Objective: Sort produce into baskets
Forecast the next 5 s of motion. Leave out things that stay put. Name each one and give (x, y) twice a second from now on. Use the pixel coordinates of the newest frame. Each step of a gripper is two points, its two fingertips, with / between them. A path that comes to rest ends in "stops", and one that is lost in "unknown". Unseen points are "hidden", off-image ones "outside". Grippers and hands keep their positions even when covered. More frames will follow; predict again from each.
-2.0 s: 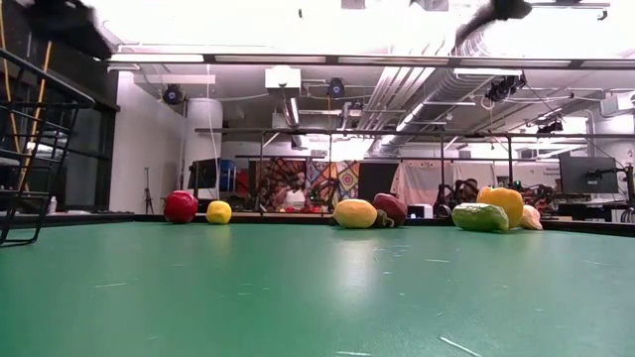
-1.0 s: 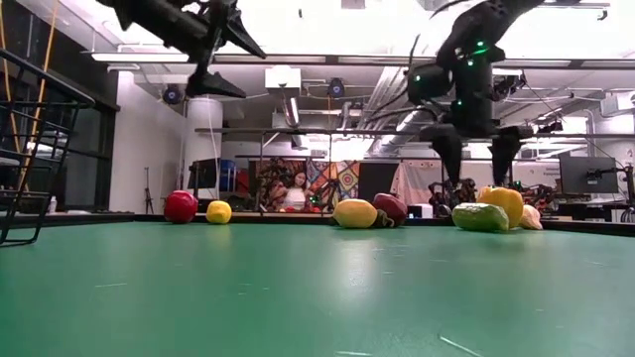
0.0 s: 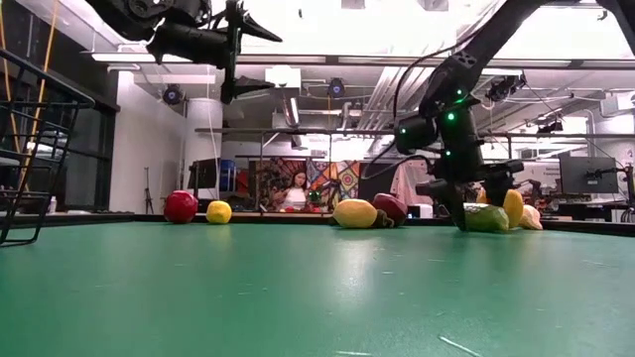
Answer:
robot's left gripper: (277, 84)/(283, 42) (288, 73)/(294, 27) (289, 73)/(296, 28) (288, 74)/(295, 30) (281, 75)/(287, 32) (270, 75)/(273, 34) stops
robot's right gripper: (468, 234)/(499, 223) (465, 162)/(478, 162) outside outside outside outside (492, 118)/(547, 124) (473, 158)/(522, 155) (472, 158)/(520, 154) (488, 171)/(527, 171) (483, 177)/(517, 178)

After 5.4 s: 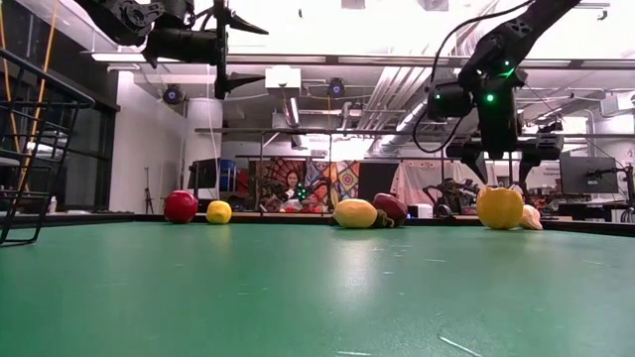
yellow bell pepper: (500, 208) (500, 208) (499, 208) (486, 189) (467, 158) (455, 139) hidden hidden hidden hidden hidden
robot's right gripper: (489, 183)/(522, 186) (488, 185)/(516, 189) (488, 188)/(509, 191) (493, 192)/(503, 193) (490, 175)/(491, 175) (447, 76)/(447, 76) outside outside outside (455, 109)/(474, 121) (486, 195)/(521, 192)

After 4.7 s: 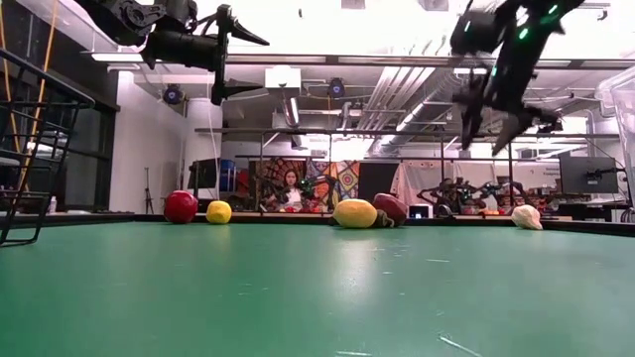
white garlic bulb: (527, 217) (527, 217) (527, 217) (522, 218) (480, 169) (429, 94) hidden hidden hidden hidden hidden
robot's left gripper: (264, 86)/(270, 46) (264, 86)/(270, 46) (264, 86)/(270, 46) (264, 87)/(270, 47) (261, 96)/(269, 57) (261, 95)/(269, 57) (265, 93)/(272, 53) (286, 71)/(291, 26) (293, 52)/(298, 4) (220, 138)/(243, 130) (213, 164)/(230, 167)
robot's right gripper: (465, 152)/(492, 157) (502, 207)/(538, 200) (512, 218)/(546, 208) (521, 219)/(538, 214) (477, 186)/(482, 186) (456, 4)/(460, 12) outside outside outside outside (630, 33)/outside

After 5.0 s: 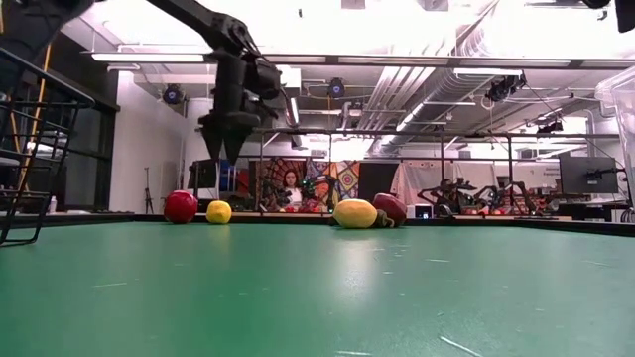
yellow lemon: (218, 212) (218, 212) (218, 212) (218, 212) (218, 212) (218, 212) (218, 212) (218, 212) (225, 212) (231, 212) (232, 212)
robot's left gripper: (213, 164)/(230, 167) (233, 183)/(247, 191) (225, 187)/(240, 202) (261, 153)/(286, 160) (245, 187)/(246, 187) (247, 188)/(247, 188) (224, 194)/(224, 194) (219, 204)/(219, 204) (221, 211)/(221, 211) (268, 137)/(268, 137) (244, 142)/(254, 140)
robot's right gripper: (630, 33)/outside (600, 38)/outside (599, 38)/outside (585, 39)/(626, 67) (586, 38)/(623, 68) (587, 34)/(625, 66) (586, 30)/(624, 63) (583, 30)/(626, 63) (579, 31)/(622, 63) (566, 31)/(607, 64) (543, 30)/(581, 63)

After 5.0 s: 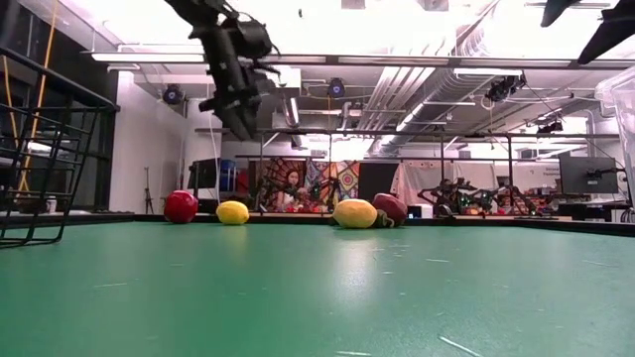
yellow lemon: (232, 212) (232, 212) (232, 212) (232, 212) (226, 212) (219, 212) stops
robot's left gripper: (244, 142)/(254, 140) (240, 178)/(260, 177) (240, 195)/(244, 204) (241, 197)/(240, 207) (240, 204)/(234, 214) (234, 212)/(229, 220) (248, 204)/(261, 211) (228, 191)/(240, 198) (218, 182)/(228, 190) (226, 189)/(233, 199) (213, 199)/(226, 209)
robot's right gripper: (543, 30)/(581, 63) (536, 29)/(572, 62) (536, 29)/(572, 62) (532, 29)/(568, 62) (535, 29)/(571, 62) (537, 29)/(574, 62) (532, 28)/(568, 61) (532, 28)/(568, 61) (519, 31)/(555, 62) (513, 43)/(552, 70) (504, 53)/(545, 76)

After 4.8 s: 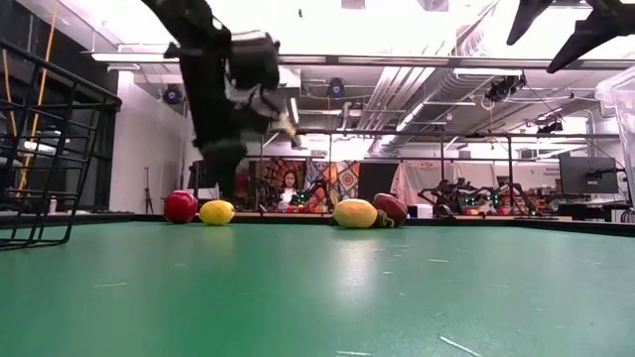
yellow lemon: (216, 212) (216, 212) (216, 212) (216, 212) (216, 212) (216, 212) (207, 212) (192, 209) (170, 209) (158, 211) (159, 212)
black wire basket: (50, 150) (50, 150) (58, 154) (58, 154) (58, 154) (58, 154) (62, 153) stops
robot's left gripper: (225, 187)/(231, 199) (230, 186)/(241, 197) (239, 177)/(251, 184) (229, 190)/(241, 194) (218, 200)/(227, 206) (221, 201)/(229, 208) (212, 203)/(216, 211) (215, 209)/(215, 209) (203, 170)/(203, 170) (151, 204)/(151, 204) (140, 221)/(140, 221)
robot's right gripper: (509, 48)/(548, 72) (506, 58)/(549, 80) (500, 52)/(543, 77) (493, 56)/(536, 79) (491, 60)/(534, 81) (491, 60)/(534, 81) (492, 60)/(535, 82) stops

